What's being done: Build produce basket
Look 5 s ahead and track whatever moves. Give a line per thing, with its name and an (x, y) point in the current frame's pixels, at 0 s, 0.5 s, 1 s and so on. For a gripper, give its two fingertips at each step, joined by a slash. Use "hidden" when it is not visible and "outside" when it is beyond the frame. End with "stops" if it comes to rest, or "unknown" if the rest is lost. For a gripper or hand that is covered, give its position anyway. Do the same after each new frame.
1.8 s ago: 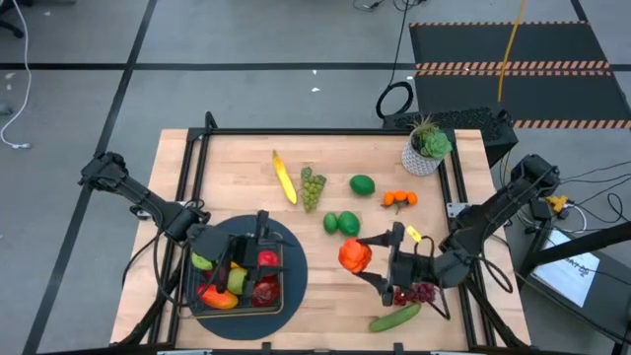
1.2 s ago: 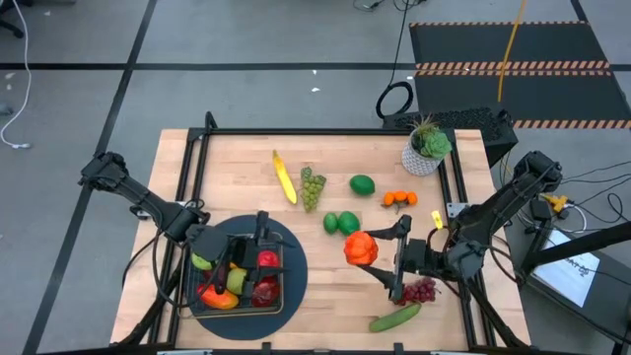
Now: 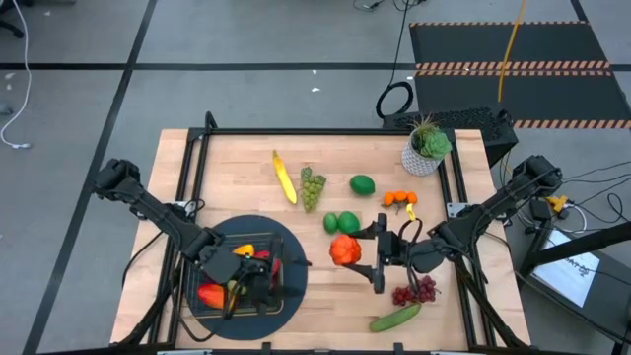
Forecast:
orange bell pepper: (345, 250) (345, 259) (345, 266) (345, 268) (342, 270) (337, 274) (334, 277) (331, 279) (331, 279) (326, 283) (300, 276)
robot's left gripper: (311, 266)/(304, 293) (308, 268)/(300, 294) (318, 273)/(311, 296) (324, 274)/(317, 297) (326, 268)/(319, 291) (333, 276)/(325, 295) (334, 275)/(325, 293) (333, 275)/(324, 290) (332, 278)/(325, 288) (327, 283)/(321, 292) (308, 278)/(304, 291)
robot's right gripper: (343, 263)/(346, 237) (343, 271)/(344, 245) (344, 278)/(343, 254) (344, 278)/(343, 254) (344, 278)/(343, 254) (337, 284)/(334, 261) (335, 281)/(332, 259) (331, 288)/(327, 266) (332, 289)/(327, 266) (336, 289)/(328, 260) (349, 272)/(343, 239)

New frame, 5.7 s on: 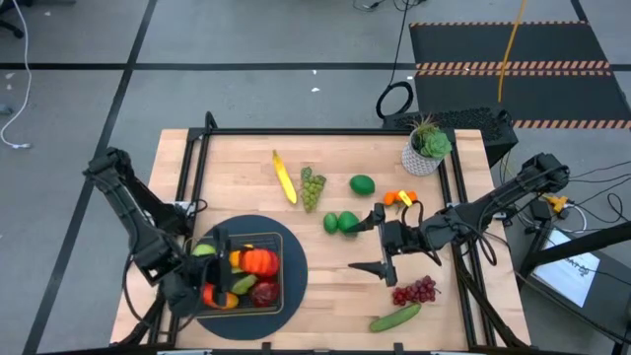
orange bell pepper: (258, 262) (261, 255) (264, 248) stops
large green lime: (348, 224) (348, 224) (348, 224) (348, 224) (348, 224) (348, 224) (348, 224) (348, 224) (350, 227) (350, 235) (356, 249)
robot's left gripper: (255, 249)/(254, 270) (257, 238)/(258, 260) (266, 237)/(266, 266) (269, 234)/(270, 256) (275, 220)/(278, 240) (278, 224)/(280, 245) (278, 225)/(280, 245) (278, 225)/(280, 245) (278, 225)/(280, 245) (286, 233)/(286, 253) (289, 235)/(289, 255)
robot's right gripper: (348, 264)/(344, 232) (348, 264)/(345, 233) (349, 264)/(347, 235) (353, 247)/(360, 222) (357, 239)/(365, 215) (349, 236)/(359, 212) (342, 234)/(352, 212) (343, 232)/(351, 214) (345, 231)/(353, 212) (349, 243)/(350, 223) (359, 261)/(353, 236)

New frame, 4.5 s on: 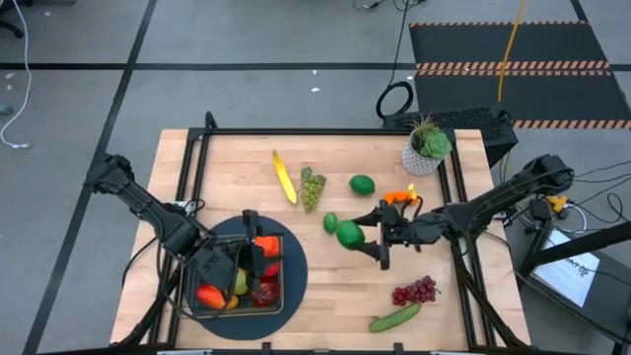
large green lime: (350, 235) (356, 249) (361, 263) (364, 268) (360, 261) (355, 251) (351, 245) (346, 245) (338, 248) (335, 250) (334, 251)
robot's left gripper: (286, 233)/(286, 253) (289, 235)/(289, 255) (289, 236)/(290, 256) (290, 236)/(290, 256) (292, 237)/(292, 257) (292, 240)/(291, 260) (304, 255)/(302, 275) (330, 257)/(328, 278) (340, 248)/(334, 267) (340, 239)/(335, 259) (339, 239)/(334, 257)
robot's right gripper: (349, 243)/(350, 223) (359, 261)/(353, 236) (366, 279)/(360, 250) (369, 285)/(364, 258) (362, 269)/(356, 242) (354, 252)/(350, 231) (354, 252)/(349, 233) (346, 251)/(345, 233) (337, 253)/(334, 237) stops

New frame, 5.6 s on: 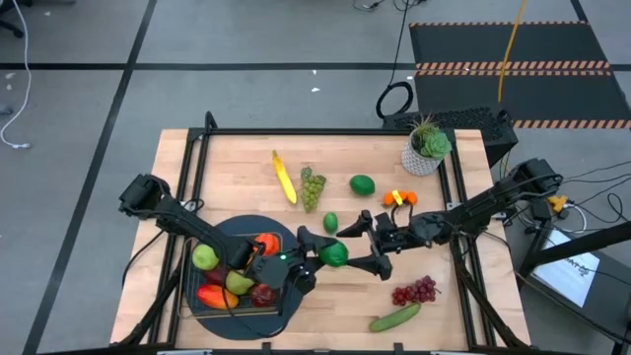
large green lime: (332, 252) (319, 258) (306, 263) (291, 266) (263, 269) (254, 277) (260, 284) (264, 284) stops
robot's left gripper: (336, 243)/(332, 258) (326, 249)/(328, 272) (309, 245)/(314, 273) (298, 255)/(300, 285) (267, 255)/(264, 283) (251, 260)/(252, 285) (257, 270)/(257, 297) (267, 270)/(264, 301) (274, 222)/(278, 254) (270, 200)/(276, 230) (273, 203)/(278, 233)
robot's right gripper: (344, 260)/(336, 235) (362, 255)/(356, 222) (362, 257)/(358, 222) (361, 258)/(357, 225) (361, 260)/(356, 229) (360, 260)/(356, 229) (360, 260)/(356, 229) (356, 244)/(358, 215) (353, 219)/(363, 193) (355, 199)/(366, 178) (355, 194)/(365, 175)

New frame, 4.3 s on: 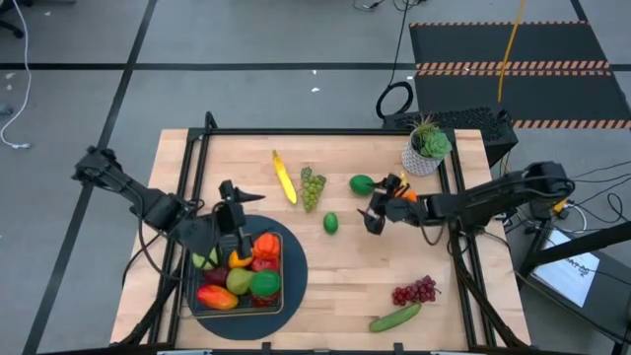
dark green avocado: (362, 184) (362, 184) (360, 188) (354, 200) (350, 221) (351, 224) (351, 227) (352, 223) stops
robot's left gripper: (265, 198)/(274, 227) (273, 203)/(278, 232) (275, 202)/(279, 233) (275, 201)/(280, 231) (275, 201)/(280, 231) (275, 201)/(280, 231) (280, 202)/(284, 232) (284, 199)/(290, 228) (285, 201)/(290, 230) (286, 203)/(291, 233) (289, 208)/(292, 239)
robot's right gripper: (357, 208)/(367, 185) (354, 192)/(364, 172) (355, 193)/(363, 179) (348, 208)/(353, 195) (346, 232)/(346, 215) (347, 237)/(345, 215) (347, 237)/(345, 215) (347, 234)/(345, 212) stops

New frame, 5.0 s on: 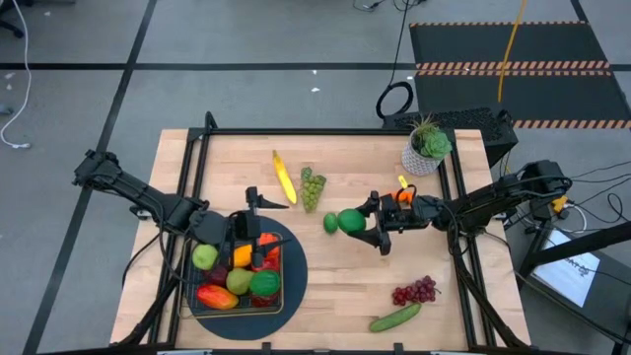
dark green avocado: (351, 221) (351, 222) (349, 230) (346, 238) (344, 247) (334, 250) (332, 253) (323, 252) (272, 259) (239, 266) (232, 273)
robot's left gripper: (289, 208)/(292, 239) (295, 212)/(296, 242) (318, 225)/(315, 253) (331, 227)/(327, 256) (338, 236)/(329, 263) (338, 241)/(328, 266) (336, 246)/(327, 265) (327, 244)/(319, 264) (281, 243)/(276, 266) (237, 253)/(233, 275) (229, 262)/(227, 285)
robot's right gripper: (347, 232)/(345, 214) (347, 232)/(345, 216) (349, 241)/(346, 225) (350, 244)/(346, 230) (342, 257)/(338, 241) (332, 260)/(327, 244) (333, 261)/(327, 242) (345, 258)/(336, 234) (346, 239)/(345, 213) stops

